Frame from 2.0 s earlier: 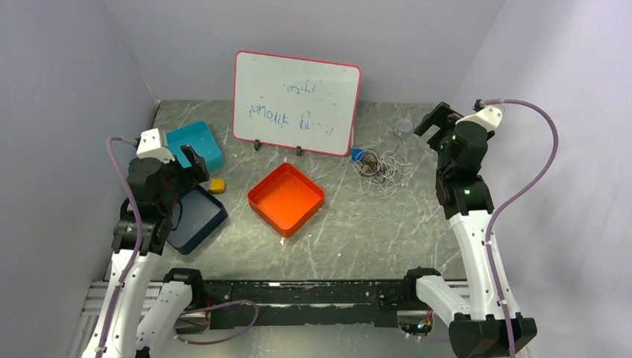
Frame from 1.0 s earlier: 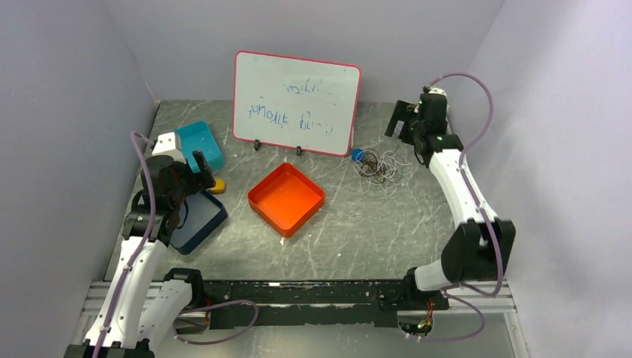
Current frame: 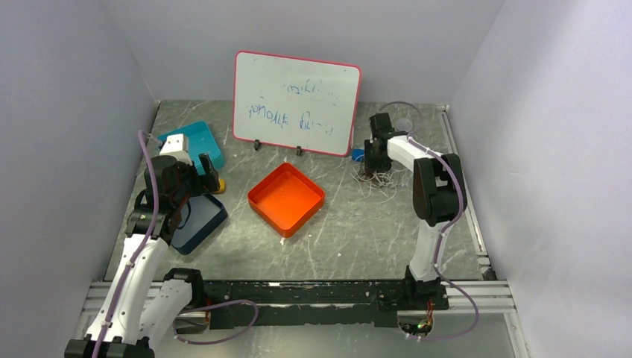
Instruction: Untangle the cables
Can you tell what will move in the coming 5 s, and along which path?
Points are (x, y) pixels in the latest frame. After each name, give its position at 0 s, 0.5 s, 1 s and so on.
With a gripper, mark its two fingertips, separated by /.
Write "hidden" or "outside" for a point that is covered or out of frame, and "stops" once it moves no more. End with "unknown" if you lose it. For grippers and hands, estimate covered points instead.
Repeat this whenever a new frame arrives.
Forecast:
white cable: (386, 172) (375, 197) (368, 204) (367, 204) (367, 204) (367, 204) (366, 202) (366, 201) (366, 200) (367, 199) (371, 192)
white cable: (382, 175) (371, 201) (364, 208) stops
white cable: (379, 176) (369, 204) (362, 212) stops
brown cable: (372, 171) (363, 199) (356, 206) (355, 207) stops
black cable: (374, 169) (365, 196) (359, 203) (358, 204) stops
robot's left gripper: (187, 176)/(216, 172) (188, 176)/(216, 173) (188, 176)/(216, 173) (189, 177)/(217, 173) (189, 177)/(217, 173) (190, 176)/(219, 173) (227, 164)/(252, 165) (310, 164)/(331, 175) (339, 176)/(357, 188) (353, 179)/(370, 190) (356, 193)/(368, 200)
robot's right gripper: (368, 172)/(375, 172) (363, 195)/(365, 195) (352, 186)/(373, 184) (388, 176)/(405, 180) (389, 188)/(400, 194) (391, 189)/(392, 190) (385, 172)/(385, 172) (382, 166)/(382, 166) (377, 164)/(377, 164) (377, 161)/(377, 161) (382, 136)/(382, 136)

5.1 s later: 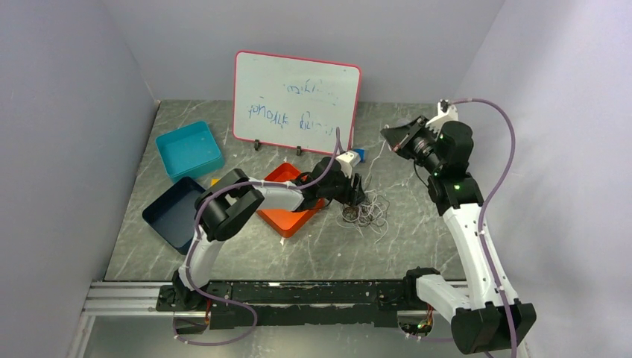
white cable: (371, 191) (379, 169) (391, 143) (414, 114) (432, 104) (404, 85) (362, 105) (312, 121) (289, 153) (286, 182) (282, 190)
robot's left gripper: (356, 194)/(368, 200) (357, 195)/(367, 200) (355, 199)/(365, 204) (353, 201)/(363, 207) (351, 200)/(364, 207) (353, 169)/(370, 179) (286, 153)/(307, 158) (238, 162)/(265, 163) (230, 170)/(257, 170) (227, 170)/(255, 170) (222, 173)/(250, 171)
robot's right gripper: (384, 131)/(384, 131) (404, 93)/(404, 93) (439, 55)/(439, 55) (492, 11)/(492, 11) outside outside (380, 6)/(380, 6) (319, 19)/(319, 19) (301, 94)/(301, 94) (283, 129)/(283, 129) (284, 164)/(285, 164)

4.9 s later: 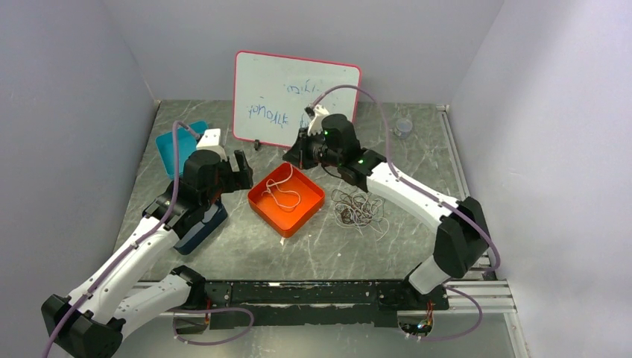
robot's left gripper: (223, 172)/(251, 170) (220, 174)/(249, 174) (220, 175)/(249, 175) (223, 176)/(252, 177) (248, 174)/(275, 176) (300, 185)/(324, 191) (318, 187)/(340, 196) (329, 201)/(347, 212) (334, 198)/(348, 210) (345, 184)/(357, 196) (354, 190)/(363, 201)
robot's right gripper: (284, 157)/(284, 157) (281, 181)/(281, 181) (277, 190)/(285, 187) (278, 167)/(301, 163) (312, 125)/(343, 132) (362, 88)/(388, 115) (361, 95)/(387, 121) (364, 96)/(389, 122) (365, 93)/(389, 120) (368, 122)/(395, 144) (384, 117)/(408, 141)

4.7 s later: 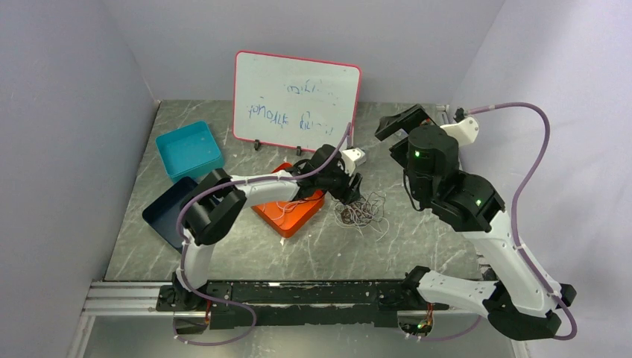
white cable: (362, 211) (362, 210) (361, 207) (358, 198) (353, 190) (350, 185) (350, 184) (351, 177) (360, 147) (347, 141) (333, 138)
white cable: (359, 213) (359, 213) (358, 211) (355, 208) (350, 206) (344, 208) (344, 210) (341, 215) (341, 234) (339, 237) (337, 238)
brown cable: (353, 211) (353, 211) (352, 210) (350, 206) (346, 202) (341, 199) (341, 202) (342, 208) (347, 230) (348, 234) (349, 236)
black cable: (357, 209) (357, 209) (356, 208) (353, 205) (348, 201) (343, 199) (343, 202) (345, 209) (350, 235) (351, 239) (352, 241)
robot's left gripper: (351, 189)/(361, 199) (356, 190)/(364, 200) (360, 194)/(360, 194) (353, 182)/(353, 182) (353, 164)/(353, 164) (354, 160)/(354, 160) (359, 164)/(359, 164) (363, 148)/(363, 148) (366, 117)/(366, 117) (360, 97)/(360, 97) (333, 96)/(333, 96)
robot's right gripper: (384, 118)/(408, 142) (382, 117)/(406, 141) (373, 125)/(399, 145) (384, 140)/(413, 149) (371, 174)/(401, 176) (348, 193)/(374, 184) (345, 177)/(366, 168) (343, 174)/(357, 168) (347, 183)/(356, 180) (348, 196)/(363, 195) (336, 197)/(359, 189)

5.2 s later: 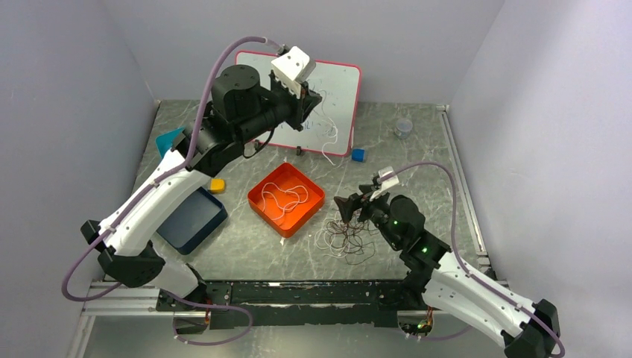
white cable: (327, 133) (318, 150) (299, 164) (291, 182) (288, 192) (288, 195) stops
robot's left gripper: (322, 97)/(322, 97) (310, 107)/(310, 107) (292, 124)/(292, 124) (281, 146)/(281, 147) (270, 163)/(270, 163) (274, 173)/(274, 173) (276, 177)/(279, 178) (275, 171)/(286, 175) (277, 164)/(289, 168) (279, 182)/(290, 184) (279, 180)/(290, 182)
robot's right gripper: (336, 196)/(359, 185) (334, 191)/(357, 179) (333, 192)/(356, 179) (330, 193)/(353, 181) (330, 191)/(353, 180) (329, 192)/(352, 181) (328, 193)/(351, 182) (329, 192)/(353, 182) (342, 187)/(367, 187) (334, 207)/(347, 206) (331, 218)/(341, 218)

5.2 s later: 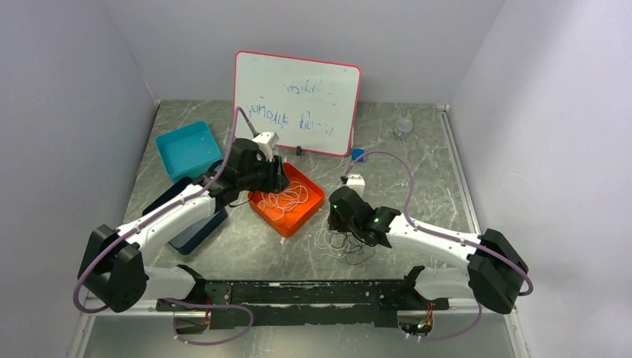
white cable: (337, 238) (337, 236) (337, 234) (345, 225) (347, 218) (349, 214) (354, 209) (365, 200) (376, 185) (387, 165) (396, 151)
brown cable: (349, 237) (348, 236) (347, 234) (356, 225) (360, 220) stops
black cable: (352, 242) (350, 241) (349, 240) (354, 234) (355, 230) (355, 228) (357, 227) (361, 227) (362, 228) stops
robot's left gripper: (279, 180)/(290, 183) (279, 182)/(290, 184) (303, 180)/(314, 185) (323, 180)/(335, 188) (338, 178)/(350, 186) (351, 188)/(360, 196) (358, 210)/(363, 215) (360, 223)/(365, 227) stops
robot's right gripper: (329, 219)/(339, 219) (331, 218)/(334, 218) (345, 199)/(345, 199) (356, 181)/(356, 181) (355, 170)/(355, 170) (357, 160)/(357, 160) (370, 139)/(370, 139) (393, 105)/(393, 105) (419, 69)/(419, 69) (462, 25)/(462, 25) outside

